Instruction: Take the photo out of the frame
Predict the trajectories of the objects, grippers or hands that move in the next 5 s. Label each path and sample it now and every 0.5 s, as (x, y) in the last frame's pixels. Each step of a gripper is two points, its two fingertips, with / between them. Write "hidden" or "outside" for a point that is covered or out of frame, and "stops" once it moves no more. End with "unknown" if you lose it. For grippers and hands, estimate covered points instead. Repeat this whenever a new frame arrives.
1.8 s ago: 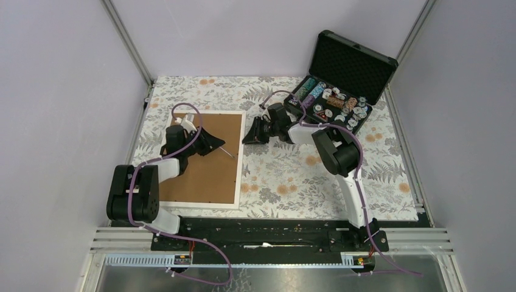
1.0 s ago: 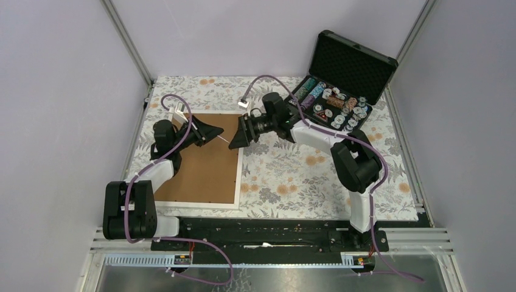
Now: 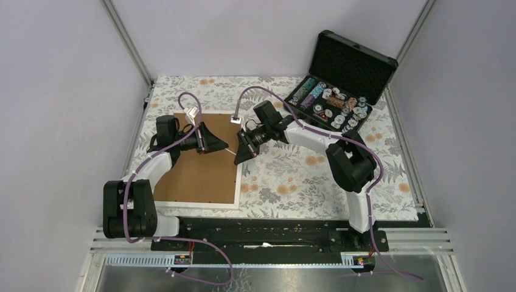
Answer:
orange-handled screwdriver: (223, 148) (226, 155) (228, 161) (230, 164) (230, 165) (224, 154) (216, 151) stops
robot's left gripper: (226, 146)/(228, 144) (227, 155)/(228, 154) (231, 163)/(232, 162) (231, 165)/(232, 164) (232, 165)/(232, 165) (226, 154)/(226, 155) (215, 149)/(216, 149) stops
robot's right gripper: (235, 163)/(235, 163) (243, 171)/(243, 171) (246, 174)/(246, 174) (247, 176)/(247, 176) (247, 177)/(247, 177) (244, 158)/(249, 150) (244, 141)/(252, 138) (243, 147)/(250, 147) (243, 150)/(248, 150) (243, 151)/(247, 151) (241, 152)/(245, 152)

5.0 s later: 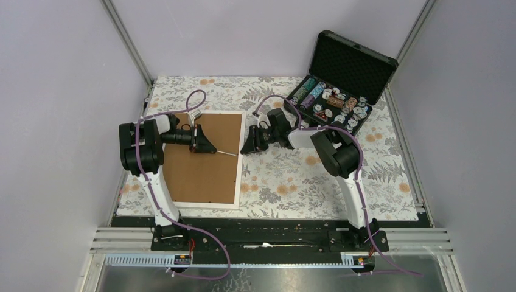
orange-handled screwdriver: (217, 151) (217, 151) (217, 151) (219, 149) (224, 145) (233, 138) (223, 145) (221, 150) (221, 153) (222, 157) (221, 163)
robot's left gripper: (216, 151)/(217, 150) (217, 151)/(217, 150) (217, 151)/(218, 150) (219, 149)/(219, 148) (224, 143)/(225, 143) (240, 134)/(242, 134) (231, 143)/(233, 143) (222, 136)/(223, 135) (222, 134)/(223, 134) (219, 155)/(221, 155) (222, 164)/(223, 165)
robot's right gripper: (241, 152)/(244, 152) (241, 153)/(244, 153) (241, 153)/(243, 153) (241, 153)/(243, 153) (241, 153)/(243, 153) (241, 153)/(243, 153) (240, 153)/(243, 154) (229, 147)/(234, 143) (223, 158)/(223, 158) (233, 172)/(233, 172) (235, 177)/(235, 177)

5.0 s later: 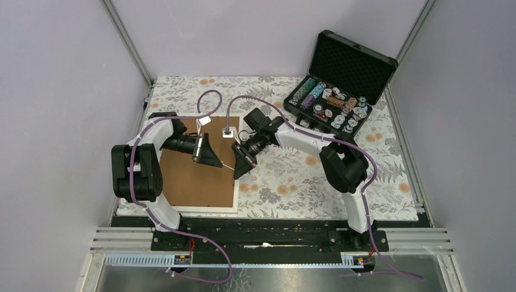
orange-handled screwdriver: (221, 164) (221, 165) (217, 151) (208, 150) (208, 153) (210, 157) (213, 157) (216, 154) (212, 151) (208, 149) (206, 148)
robot's left gripper: (222, 164)/(223, 165) (223, 165)/(223, 165) (217, 149)/(218, 149) (206, 152)/(207, 152) (208, 150)/(210, 150) (209, 155)/(210, 154) (212, 155)/(213, 155) (216, 152)/(217, 151) (223, 142)/(225, 142) (221, 142)/(223, 142) (206, 142)/(207, 141)
robot's right gripper: (234, 178)/(234, 178) (234, 180)/(234, 177) (239, 156)/(244, 146) (251, 142)/(261, 136) (248, 153)/(256, 151) (242, 159)/(248, 158) (239, 156)/(243, 155) (239, 156)/(242, 156) (240, 155)/(241, 155) (236, 156)/(243, 155) (232, 150)/(243, 148)

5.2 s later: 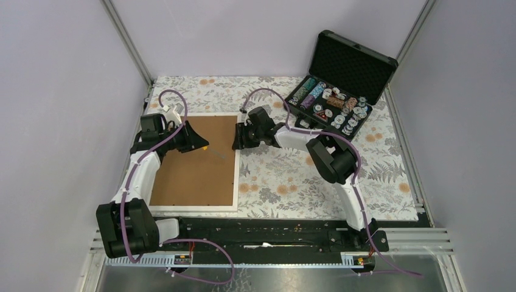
white picture frame with brown backing: (197, 161) (203, 154) (209, 149) (207, 149) (205, 148) (199, 146) stops
orange-handled screwdriver: (207, 148) (210, 154) (212, 157) (214, 158) (215, 159) (217, 161) (214, 159) (212, 158) (214, 155) (216, 152) (219, 151)
robot's left gripper: (206, 143)/(208, 142) (207, 144)/(208, 144) (210, 151)/(211, 150) (217, 154)/(218, 153) (214, 152)/(215, 151) (214, 156)/(215, 155) (208, 152)/(210, 151) (209, 154)/(211, 153) (212, 151)/(213, 150) (214, 146)/(216, 145) (220, 144)/(222, 143)
robot's right gripper: (233, 148)/(241, 147) (237, 134)/(241, 134) (243, 129)/(255, 129) (254, 151)/(265, 151) (249, 165)/(257, 165) (242, 164)/(245, 165) (239, 162)/(241, 163) stops

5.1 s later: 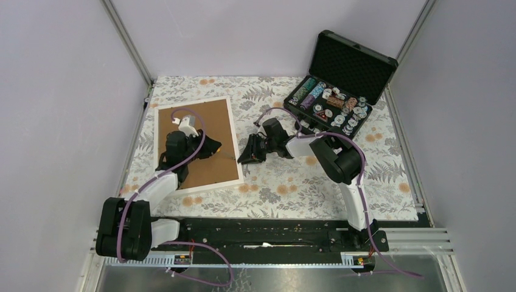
orange-handled screwdriver: (220, 151) (221, 150) (222, 152) (224, 160) (228, 166) (230, 168) (231, 168) (220, 164) (209, 158) (212, 159) (216, 160)
robot's left gripper: (219, 144)/(221, 144) (220, 143)/(221, 143) (222, 143)/(223, 142) (224, 150)/(226, 149) (229, 163)/(232, 163) (232, 167)/(233, 167) (233, 167)/(233, 166) (205, 153)/(207, 152) (203, 155)/(205, 153) (212, 158)/(213, 157) (214, 157)/(215, 156)
robot's right gripper: (238, 162)/(241, 163) (240, 146)/(248, 146) (232, 164)/(235, 158) (236, 167)/(236, 167) (244, 174)/(244, 174) (247, 175)/(247, 175) (247, 176)/(247, 172) (247, 154)/(254, 146) (242, 158)/(250, 156) (241, 167)/(246, 166) (240, 169)/(243, 168)

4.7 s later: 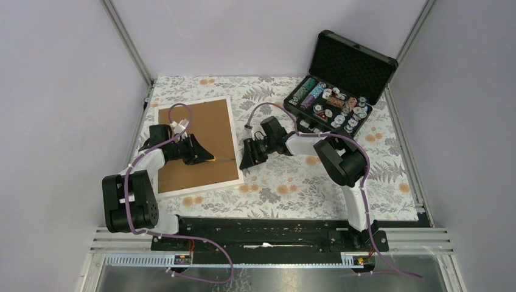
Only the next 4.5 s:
white picture frame with brown backing: (196, 144) (197, 144) (199, 143) (216, 130) (229, 125) (233, 126) (233, 126) (231, 126) (228, 124) (218, 129)
orange-handled screwdriver: (214, 160) (217, 159) (220, 156) (226, 154) (233, 153) (243, 151) (238, 141) (226, 133) (223, 138) (220, 147)
robot's left gripper: (212, 158)/(213, 157) (215, 157)/(216, 156) (220, 152)/(222, 151) (227, 152)/(229, 151) (233, 151)/(236, 151) (246, 149)/(248, 149) (236, 137)/(238, 137) (224, 130)/(226, 130) (222, 135)/(225, 135) (218, 143)/(220, 143)
robot's right gripper: (240, 168)/(245, 167) (240, 169)/(243, 168) (240, 169)/(243, 168) (242, 169)/(244, 168) (242, 172)/(245, 171) (255, 164)/(261, 162) (258, 164)/(266, 161) (257, 143)/(268, 142) (258, 138)/(265, 137) (252, 138)/(258, 136)

